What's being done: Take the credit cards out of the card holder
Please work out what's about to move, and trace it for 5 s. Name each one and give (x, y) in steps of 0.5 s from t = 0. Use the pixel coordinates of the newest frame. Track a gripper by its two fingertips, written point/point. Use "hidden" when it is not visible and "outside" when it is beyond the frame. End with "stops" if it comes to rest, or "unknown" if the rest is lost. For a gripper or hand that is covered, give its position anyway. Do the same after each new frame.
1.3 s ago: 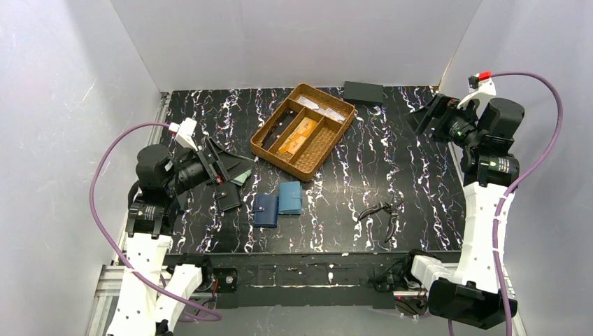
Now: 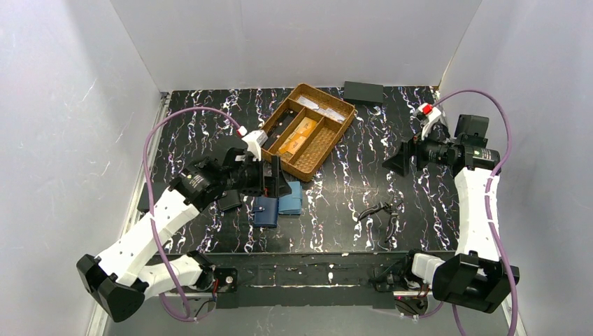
light blue card holder: (290, 198) (290, 198) (290, 198) (290, 198) (290, 198) (289, 199) (290, 202) (308, 215) (328, 220) (338, 221) (340, 221)
robot's left gripper: (266, 189)/(291, 191) (270, 196)/(297, 198) (277, 197)/(304, 198) (281, 201)/(305, 208) (281, 199)/(300, 208) (286, 200)/(292, 203) (292, 208)/(295, 210) (314, 216)/(317, 217) (329, 218)/(331, 219) (333, 216)/(335, 217) (335, 216)/(336, 217)
robot's right gripper: (383, 162)/(399, 150) (379, 173)/(392, 161) (374, 185)/(386, 173) (373, 185)/(386, 173) (373, 186)/(386, 174) (373, 186)/(386, 173) (373, 187)/(386, 174) (373, 188)/(386, 175) (373, 189)/(386, 176) (372, 189)/(382, 174) (358, 195)/(365, 176)

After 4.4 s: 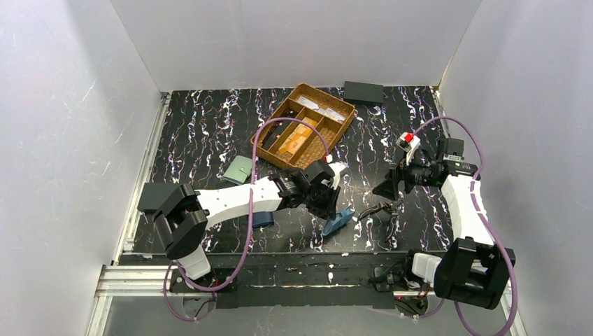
light blue card holder: (338, 221) (340, 221) (341, 222) (342, 222) (341, 221) (343, 219) (344, 218) (343, 219) (342, 220) (342, 216) (340, 200)
robot's left gripper: (333, 217)/(335, 218) (335, 215)/(337, 216) (335, 215)/(337, 216) (334, 214)/(336, 215) (335, 214)/(336, 215) (336, 212)/(337, 213) (337, 211)/(338, 212) (337, 211)/(338, 212) (334, 205)/(338, 208) (305, 179)/(324, 185) (296, 184)/(312, 188)
robot's right gripper: (373, 190)/(384, 176) (367, 190)/(377, 174) (355, 199)/(359, 178) (354, 212)/(352, 189) (358, 224)/(351, 201) (357, 231)/(350, 208) (357, 234)/(349, 210) (354, 228)/(350, 216) (352, 224)/(351, 219) (353, 219)/(352, 214) (349, 198)/(349, 194)

